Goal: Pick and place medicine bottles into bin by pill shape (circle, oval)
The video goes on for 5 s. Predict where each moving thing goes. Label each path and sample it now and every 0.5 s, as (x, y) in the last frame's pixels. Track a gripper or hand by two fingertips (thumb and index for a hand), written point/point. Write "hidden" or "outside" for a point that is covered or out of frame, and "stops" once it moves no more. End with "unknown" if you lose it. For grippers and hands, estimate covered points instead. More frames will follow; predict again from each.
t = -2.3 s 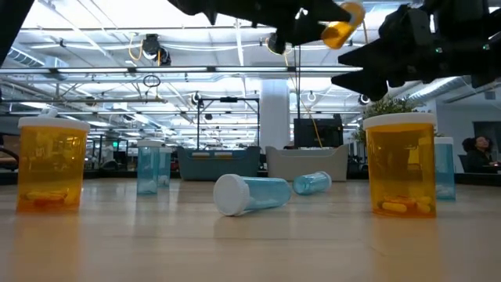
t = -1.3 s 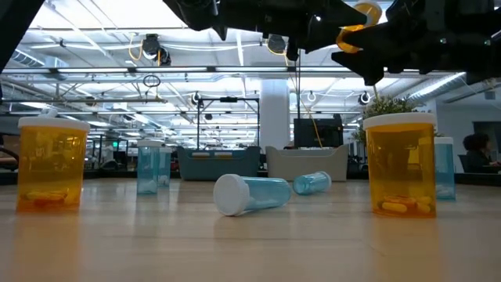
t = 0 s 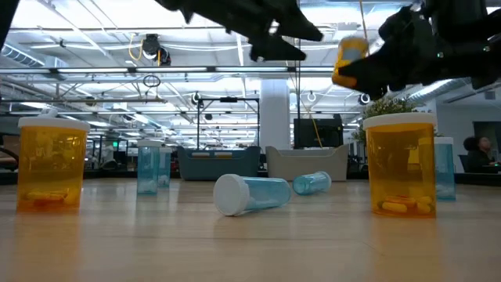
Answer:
labeled orange pill bottle: (349, 62) (343, 96) (319, 121) (307, 127) (304, 126) (304, 126) (303, 125) (296, 124) (267, 125) (243, 128) (242, 143)
robot's left gripper: (304, 57)/(320, 38) (272, 43)/(283, 28) (288, 74)/(297, 66) (301, 101)/(307, 98) (305, 114)/(310, 113) (305, 114)/(309, 114) (305, 114)/(307, 115) (299, 112)/(301, 113) (264, 112)/(267, 115) (243, 119)/(248, 122) (244, 137)/(249, 141)
robot's right gripper: (341, 73)/(336, 81) (341, 110)/(339, 115) (317, 138)/(317, 140) (309, 148)/(309, 149) (306, 144)/(306, 145) (306, 144)/(305, 145) (306, 144)/(305, 144) (321, 152)/(321, 149) (340, 125)/(336, 126) (348, 128)/(344, 128) (344, 126)/(341, 126)

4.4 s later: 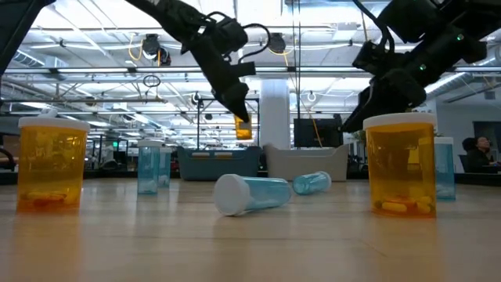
labeled orange pill bottle: (243, 125) (242, 140) (241, 155) (240, 162) stops
human hand: outside outside (25, 25)/(12, 9) (32, 28)/(16, 11) (44, 21)/(24, 8) outside outside outside outside outside outside
robot's left gripper: (243, 118)/(248, 121) (244, 133)/(250, 137) (246, 146)/(251, 151) (245, 151)/(250, 156) (245, 150)/(251, 157) (246, 143)/(253, 151) (249, 108)/(253, 111) (273, 69)/(274, 60) (317, 19)/outside (350, 21)/outside (377, 84)/(412, 56)
robot's right gripper: (349, 128)/(345, 127) (344, 126)/(341, 126) (344, 126)/(341, 126) (344, 126)/(341, 126) (344, 126)/(341, 126) (344, 126)/(341, 126) (347, 129)/(343, 130) (357, 136)/(349, 137) (358, 137)/(348, 135) (359, 138)/(347, 134) (365, 144)/(352, 138)

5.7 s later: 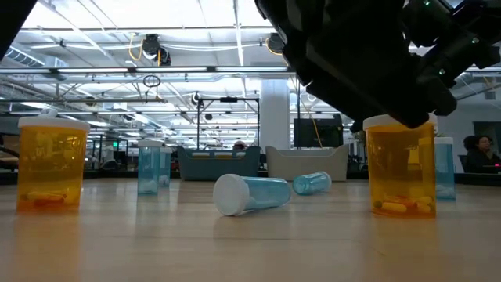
orange pill bottle: (401, 164) (388, 140) (375, 116) (362, 92) (299, 46) (255, 77) (241, 123) (238, 137) (235, 148) (232, 155) (230, 159)
robot's left gripper: (376, 125)/(410, 119) (386, 139)/(418, 143) (391, 137)/(411, 138) (357, 79)/(368, 69) (300, 41)/(303, 34) (256, 71)/(261, 70) (241, 116)/(248, 117) (236, 132)/(244, 134) (233, 144)/(241, 147) (234, 147)/(241, 149) (233, 152)/(240, 155)
robot's right gripper: (368, 131)/(355, 127) (372, 131)/(358, 128) (372, 131)/(358, 128) (372, 131)/(359, 128) (369, 127)/(358, 127) (370, 124)/(359, 128) (369, 124)/(359, 128) (358, 110)/(348, 115) stops

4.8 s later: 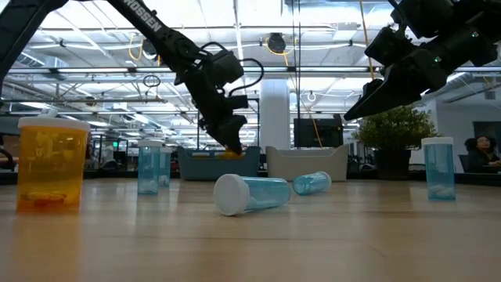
orange pill bottle: (52, 164) (52, 164) (52, 164) (52, 164) (52, 164) (52, 164) (52, 164) (52, 165) (53, 165) (67, 156) (103, 133)
robot's left gripper: (233, 151)/(241, 154) (231, 152)/(239, 156) (231, 135)/(242, 140) (218, 98)/(225, 96) (173, 78)/(160, 64) (88, 63)/(24, 29) (89, 82)/(18, 51) (88, 130)/(17, 127) (91, 141)/(31, 144) (90, 140)/(49, 142) (123, 125)/(91, 124)
robot's right gripper: (358, 110)/(348, 115) (358, 110)/(348, 115) (358, 111)/(348, 115) (358, 111)/(348, 115) (357, 108)/(346, 113) (352, 102)/(342, 107) stops

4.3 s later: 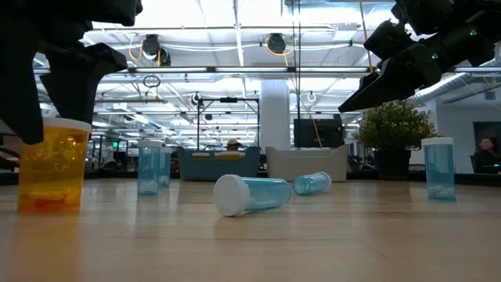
orange pill bottle: (53, 165) (88, 142) (124, 119) (191, 75) (211, 95) (210, 114) (208, 140) (209, 147) (208, 153) (208, 159) (207, 161)
robot's left gripper: (84, 141)/(39, 143) (112, 130)/(77, 130) (145, 105)/(116, 100) (207, 54)/(190, 53) (221, 85)/(214, 90) (213, 104)/(213, 107) (209, 134)/(211, 138) (210, 139)/(212, 143) (210, 146)/(211, 151) (209, 145)/(211, 151) (212, 108)/(216, 110)

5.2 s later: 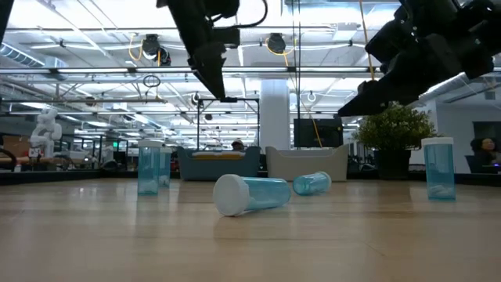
blue pill bottle: (312, 183) (312, 183) (312, 183) (314, 184) (316, 184) (302, 161) (303, 119) (310, 98) (307, 117) (301, 112) (295, 98)
robot's left gripper: (220, 98)/(223, 98) (223, 97)/(225, 98) (230, 101)/(235, 101) (234, 97)/(240, 96) (235, 96)/(241, 96) (235, 96)/(240, 97) (223, 103)/(225, 108) (220, 104)/(222, 110) (225, 99)/(231, 103) (236, 99)/(243, 104) (269, 94)/(277, 92)
robot's right gripper: (358, 100)/(342, 111) (351, 124)/(326, 126) (341, 157)/(314, 157) (342, 184)/(315, 181) (335, 191)/(319, 189) (318, 170)/(308, 170) (316, 118)/(312, 120) (320, 91)/(320, 92) (316, 113)/(315, 111) (315, 113)/(314, 113) (316, 92)/(315, 93)

